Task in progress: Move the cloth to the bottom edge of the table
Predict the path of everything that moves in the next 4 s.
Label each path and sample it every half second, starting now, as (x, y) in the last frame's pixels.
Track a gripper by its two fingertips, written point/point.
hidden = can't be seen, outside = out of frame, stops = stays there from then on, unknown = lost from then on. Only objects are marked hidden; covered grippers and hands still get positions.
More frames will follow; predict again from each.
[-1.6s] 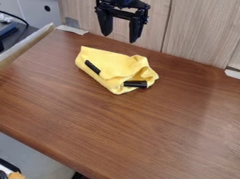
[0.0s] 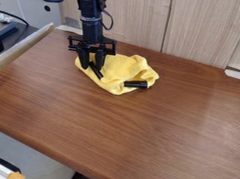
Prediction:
yellow cloth with black tabs: (116, 71) (116, 70) (116, 69) (117, 70) (116, 85) (109, 109) (104, 126) (101, 128) (101, 129)
black robot gripper: (85, 69)/(99, 70) (86, 63)/(97, 64) (88, 57)/(95, 57) (85, 54)/(90, 54) (70, 77)/(75, 78) (60, 118)/(65, 120) (52, 138)/(64, 143) (47, 130)/(73, 142) (48, 107)/(77, 123)

